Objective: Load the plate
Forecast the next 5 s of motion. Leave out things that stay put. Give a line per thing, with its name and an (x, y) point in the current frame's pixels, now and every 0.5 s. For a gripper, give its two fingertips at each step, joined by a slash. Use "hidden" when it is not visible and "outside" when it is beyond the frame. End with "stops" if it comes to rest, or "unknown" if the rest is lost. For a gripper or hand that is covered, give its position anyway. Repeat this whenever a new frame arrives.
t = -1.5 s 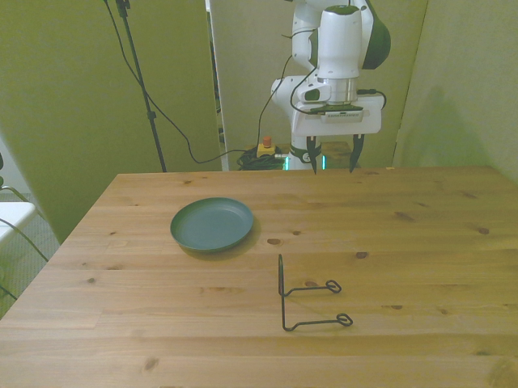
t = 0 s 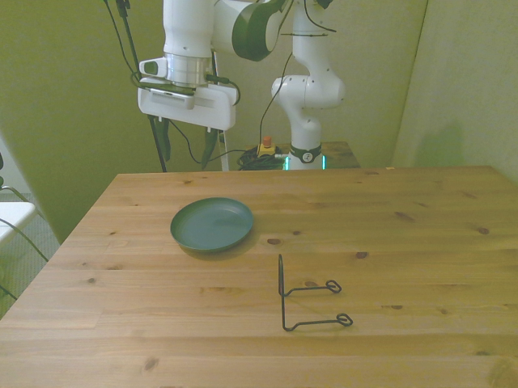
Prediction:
green plate: (212, 225) (212, 225) (212, 225) (212, 225) (212, 225) (214, 225) (215, 225) (217, 225) (222, 225) (223, 225) (230, 220)
robot gripper: (168, 161)/(202, 168) (142, 168)/(174, 175) (140, 181)/(172, 181) (145, 206)/(176, 204) (155, 219)/(185, 215) (164, 219)/(188, 217) (173, 220)/(191, 220) (181, 220)/(193, 222) (185, 222)/(189, 222) (184, 217)/(187, 216) (191, 205)/(194, 204)

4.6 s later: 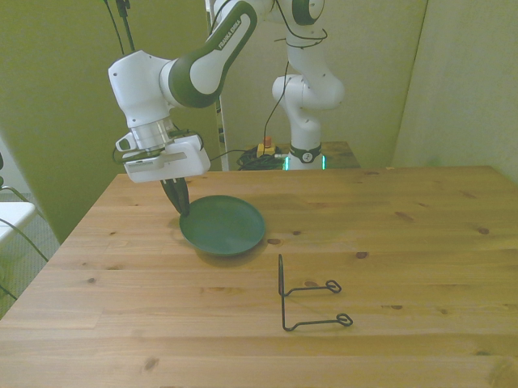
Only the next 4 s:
green plate: (223, 226) (235, 217) (256, 203) (291, 197) (321, 207) (316, 240) (304, 262) (309, 274) (314, 274)
robot gripper: (184, 216)/(187, 215) (195, 201)/(198, 200) (214, 180)/(218, 180) (248, 169)/(252, 169) (278, 170)/(284, 170) (280, 191)/(288, 190) (277, 211)/(285, 211) (285, 223)/(295, 222) (285, 224)/(295, 225)

